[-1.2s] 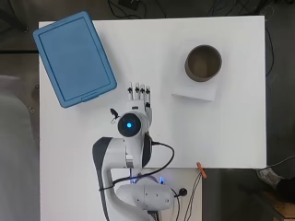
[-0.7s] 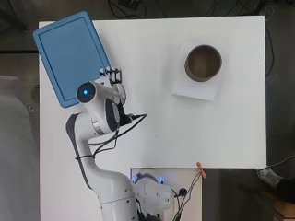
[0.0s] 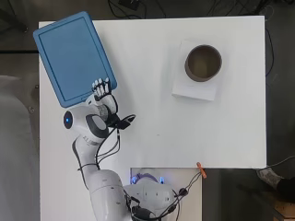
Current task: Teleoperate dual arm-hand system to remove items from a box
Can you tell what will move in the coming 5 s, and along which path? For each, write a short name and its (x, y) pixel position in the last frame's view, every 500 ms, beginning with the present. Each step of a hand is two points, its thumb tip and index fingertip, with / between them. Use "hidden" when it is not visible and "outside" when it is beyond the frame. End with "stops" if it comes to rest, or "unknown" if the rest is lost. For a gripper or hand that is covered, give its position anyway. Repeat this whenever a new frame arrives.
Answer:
blue plastic lid: (75, 59) (75, 59) (76, 58) (60, 16) (92, 9) (105, 6) stops
red and white snack packet: hidden hidden hidden (83, 72) (83, 72) hidden hidden hidden hidden hidden (171, 67)
five-fingered robot hand: (88, 98)/(94, 84) (84, 95)/(86, 77) (82, 92)/(85, 83) (52, 82)/(57, 72) (64, 80)/(69, 67) (69, 70)/(74, 55) (72, 69)/(77, 50) (77, 74)/(81, 59) (103, 75)/(107, 63) (145, 73)/(149, 61) (174, 70)/(179, 58)

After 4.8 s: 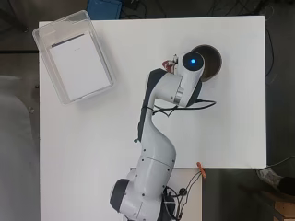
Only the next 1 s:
five-fingered robot hand: (170, 72)/(174, 60) (179, 67)/(187, 54) (189, 63)/(199, 49)

